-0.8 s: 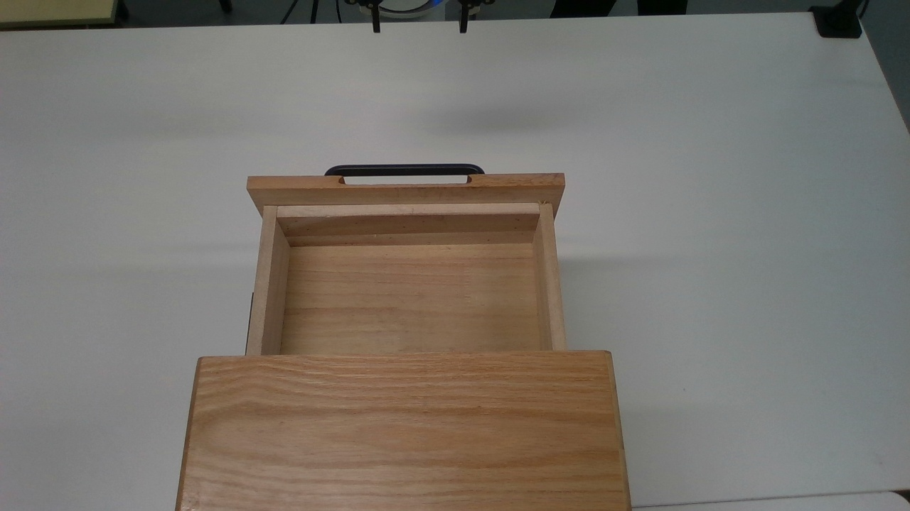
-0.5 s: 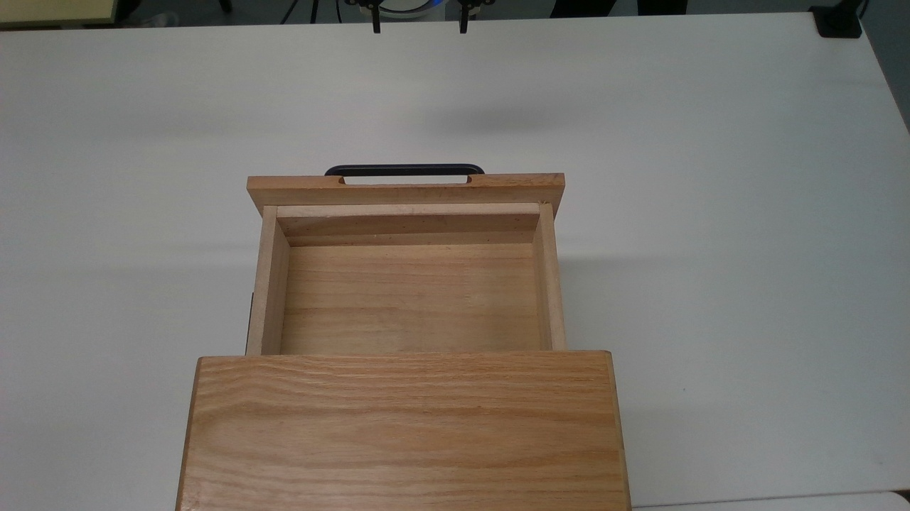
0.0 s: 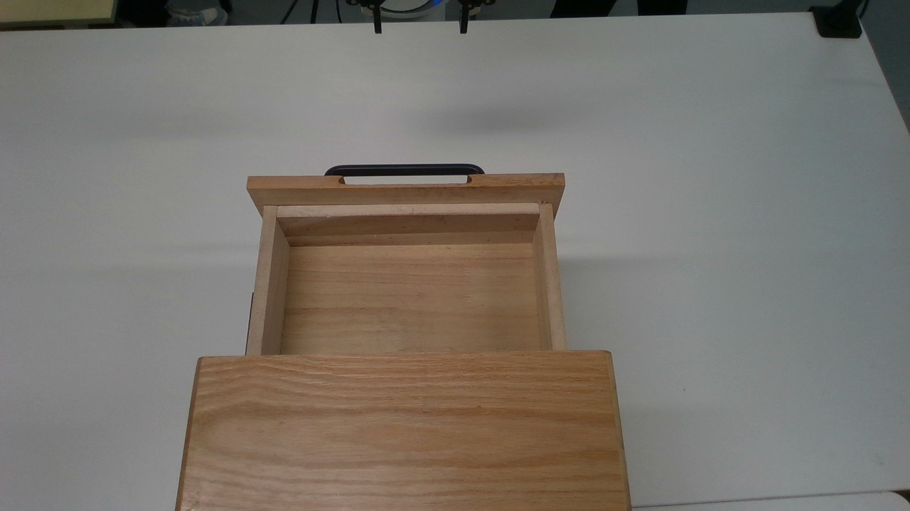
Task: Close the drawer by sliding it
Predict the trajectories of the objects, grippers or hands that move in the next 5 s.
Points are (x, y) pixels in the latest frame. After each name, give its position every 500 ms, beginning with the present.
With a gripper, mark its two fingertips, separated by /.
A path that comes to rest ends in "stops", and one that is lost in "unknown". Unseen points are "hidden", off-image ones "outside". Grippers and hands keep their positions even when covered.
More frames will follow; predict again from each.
wooden drawer with black handle: (408, 290) (408, 290) (408, 290) (408, 290) (407, 319) (407, 385) (406, 444) (405, 464) stops
gripper: (384, 33)/(461, 33) (409, 42)/(436, 42) (424, 74)/(427, 74) (427, 131)/(430, 131) (430, 202)/(432, 202) (427, 283)/(430, 283) (420, 361)/(423, 361) (412, 381)/(415, 380) (412, 381)/(415, 381) (400, 359)/(404, 359) (394, 240)/(397, 240)

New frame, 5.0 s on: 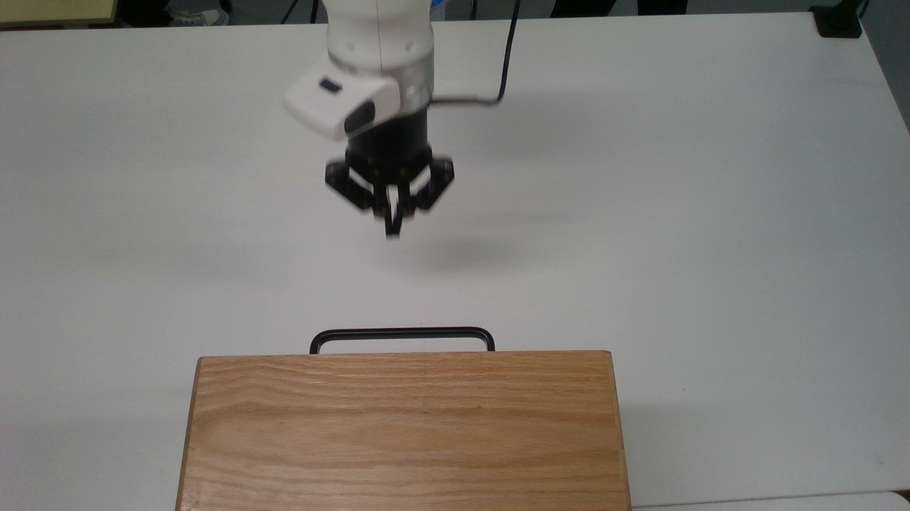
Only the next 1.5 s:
gripper: (394, 242)/(397, 242) (392, 85)/(394, 85) (381, 18)/(398, 18) (351, 7)/(427, 11)

